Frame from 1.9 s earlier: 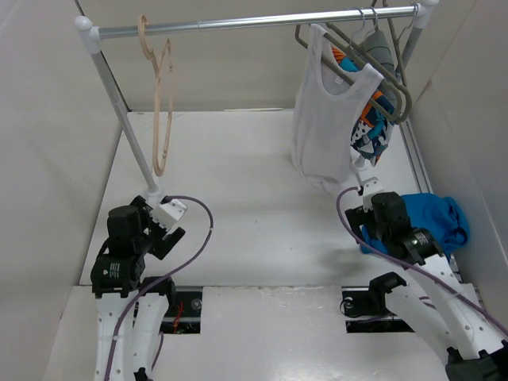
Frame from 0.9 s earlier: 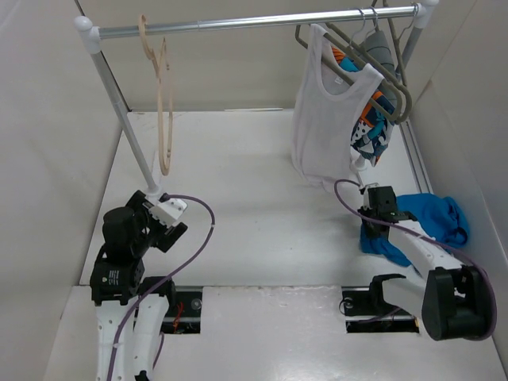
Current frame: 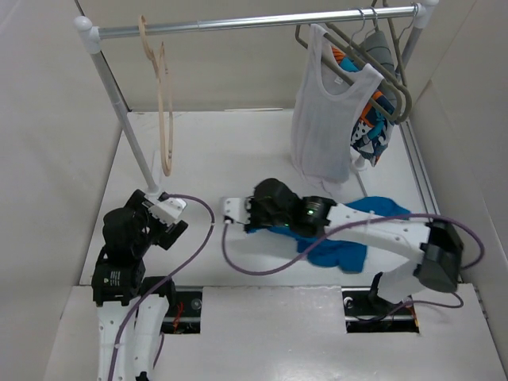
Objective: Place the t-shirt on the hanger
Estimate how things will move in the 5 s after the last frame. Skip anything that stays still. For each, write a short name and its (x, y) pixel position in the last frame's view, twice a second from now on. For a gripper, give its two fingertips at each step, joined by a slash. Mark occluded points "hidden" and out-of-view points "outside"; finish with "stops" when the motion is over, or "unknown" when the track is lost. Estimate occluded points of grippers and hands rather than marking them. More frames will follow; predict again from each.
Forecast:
blue t-shirt: (337, 231) (282, 235) (237, 238) (231, 225) (227, 215) (227, 214) (237, 216) (254, 214) (261, 211) stops
robot's left gripper: (144, 201)/(173, 222) (141, 200)/(171, 220) (161, 221)/(181, 245) (161, 213)/(183, 235) (155, 211)/(180, 231) (151, 210)/(177, 228) (144, 212)/(172, 228) (142, 210)/(171, 227) (139, 208)/(170, 222) (124, 204)/(166, 218) (93, 186)/(151, 205)
robot's right gripper: (245, 212)/(245, 212) (228, 239)/(219, 209) (291, 233)/(295, 212) (258, 184)/(258, 184) (247, 165)/(248, 144) (235, 214)/(239, 187) (244, 218)/(245, 215) (272, 209)/(273, 189) (238, 143)/(252, 99) (187, 143)/(202, 97) (206, 166)/(218, 125)

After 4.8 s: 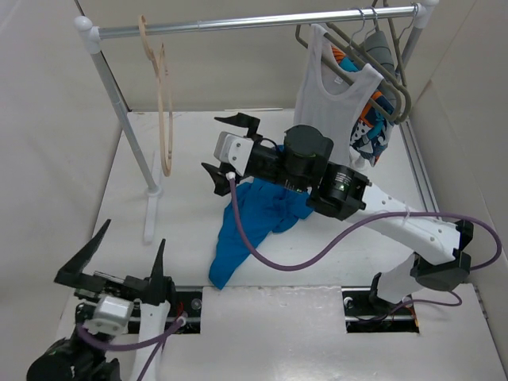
beige hanger: (163, 99) (164, 97) (164, 98) (179, 84) (181, 115) (175, 132) (172, 146) (195, 161) (197, 166) (194, 169) (190, 175)
robot's left gripper: (111, 217)/(164, 236) (123, 115)/(166, 129) (151, 117)/(178, 120) (169, 128)/(171, 128) (160, 173)/(163, 174) (161, 198)/(164, 199) (151, 193)/(153, 194) (169, 198)/(171, 199) (171, 196)/(173, 197) (172, 203)/(174, 205) (171, 210)/(173, 211)
robot's right gripper: (201, 160)/(214, 118) (218, 181)/(228, 142) (239, 186)/(252, 148) (247, 185)/(262, 148) (241, 185)/(255, 148) (241, 165)/(261, 132) (198, 181)/(212, 157) (179, 173)/(195, 157) (179, 183)/(199, 175) (175, 183)/(192, 179) (177, 187)/(177, 187)

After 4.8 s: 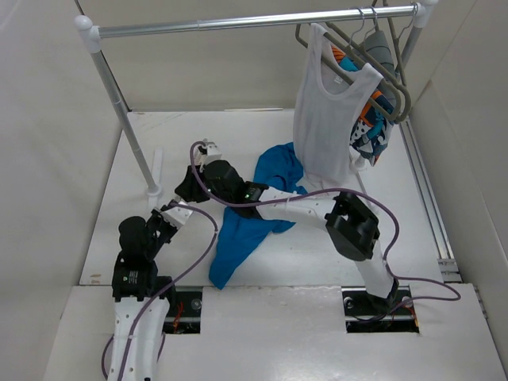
blue t-shirt: (261, 210) (261, 210) (261, 210) (261, 210) (261, 210) (261, 210) (261, 210) (254, 218) (247, 226) (245, 229) (245, 230)
beige hanger: (190, 174) (188, 178) (175, 175) (190, 172) (207, 151) (266, 155) (310, 177) (317, 184) (315, 187) (313, 186) (311, 182)
robot's left gripper: (171, 209)/(173, 210) (169, 210)/(171, 212) (173, 215)/(175, 217) (168, 193)/(194, 217) (172, 178)/(197, 197) (186, 190)/(203, 208) (230, 193)/(242, 214) (231, 214)/(232, 215) (223, 214)/(230, 235) (238, 187)/(245, 197) (238, 188)/(246, 197)
robot's right gripper: (177, 190)/(185, 188) (173, 187)/(177, 187) (177, 192)/(177, 192) (200, 189)/(200, 188) (211, 158)/(212, 157) (296, 165)/(297, 164) (322, 188)/(323, 187) (327, 190)/(328, 189) (326, 193)/(327, 192) (323, 193)/(324, 192) (322, 188)/(323, 187)

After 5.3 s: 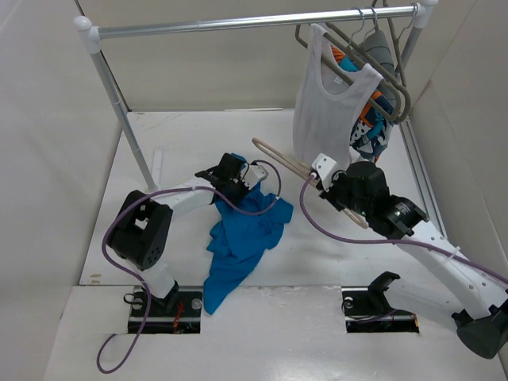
blue t-shirt: (245, 230) (245, 232) (245, 232) (245, 232) (245, 232) (245, 232) (245, 233) (245, 234) (245, 233) (244, 231) (247, 220)
beige hanger: (312, 182) (316, 200) (308, 224) (305, 226) (303, 225) (302, 225) (302, 225) (303, 226) (303, 226) (302, 218) (301, 201)
robot's left gripper: (237, 198)/(238, 201) (239, 183)/(240, 185) (238, 187)/(240, 188) (238, 185)/(239, 186) (237, 184)/(238, 185) (234, 182)/(242, 190) (236, 191)/(242, 197) (238, 183)/(244, 189) (239, 183)/(244, 188) (242, 180)/(243, 181) (252, 160)/(253, 162)
robot's right gripper: (322, 188)/(323, 187) (328, 208)/(329, 207) (321, 230)/(322, 229) (317, 232)/(318, 230) (312, 227)/(312, 226) (309, 226)/(310, 224) (312, 227)/(313, 225) (313, 230)/(314, 228) (313, 230)/(314, 228) (311, 227)/(312, 225) (304, 200)/(305, 198)

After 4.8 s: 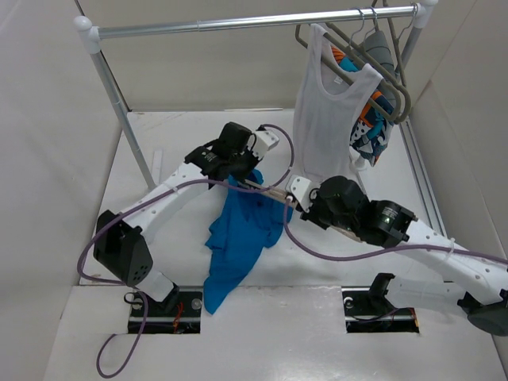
blue t-shirt: (244, 229) (251, 210) (255, 198) (255, 196) (254, 202) (246, 208) (244, 211) stops
beige hanger: (300, 209) (302, 193) (309, 182) (304, 179) (290, 179) (277, 189) (273, 194) (270, 196) (267, 196) (256, 186) (248, 179)
robot's left gripper: (248, 169)/(249, 171) (250, 156)/(251, 157) (258, 151)/(259, 152) (260, 142)/(261, 143) (264, 160)/(265, 161) (246, 164)/(255, 187) (227, 178)/(235, 209) (226, 171)/(233, 197) (233, 179)/(236, 198) (235, 196)/(235, 198) (219, 195)/(221, 197)
robot's right gripper: (304, 209)/(305, 207) (311, 193)/(312, 192) (311, 185)/(312, 184) (314, 181)/(315, 179) (294, 181)/(295, 179) (282, 193)/(282, 191) (279, 194)/(280, 192) (277, 196)/(277, 194) (275, 198)/(275, 197) (276, 197)/(276, 193) (299, 169)/(315, 150)

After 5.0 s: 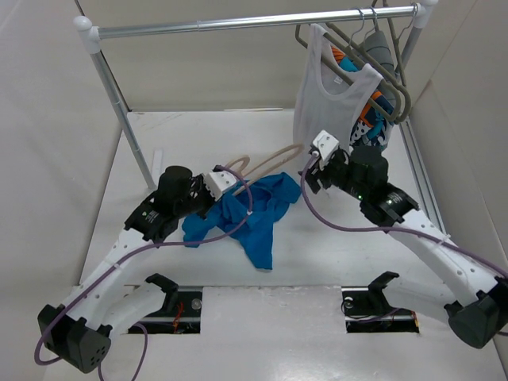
blue t-shirt: (245, 212) (243, 214) (244, 214) (257, 215) (265, 214) (258, 211) (256, 210) (257, 210) (258, 206) (271, 198) (279, 128)
beige hanger: (248, 179) (245, 174) (245, 170) (255, 195) (258, 204) (258, 197) (259, 196) (258, 195) (267, 188) (274, 171) (287, 92)
robot's left gripper: (219, 195)/(220, 197) (219, 194)/(220, 196) (220, 193)/(222, 195) (220, 211)/(221, 214) (219, 212)/(219, 215) (221, 206)/(222, 208) (226, 203)/(226, 205) (227, 204)/(228, 207) (226, 194)/(227, 197) (206, 138)/(225, 169) (169, 106)/(205, 133)
robot's right gripper: (297, 172)/(312, 153) (255, 204)/(268, 192) (273, 201)/(274, 200) (309, 194)/(309, 194) (325, 191)/(325, 191) (291, 185)/(294, 180) (294, 183)/(297, 163) (261, 200)/(260, 190) (270, 192)/(270, 191) (286, 174)/(286, 173) (301, 102)/(302, 101)

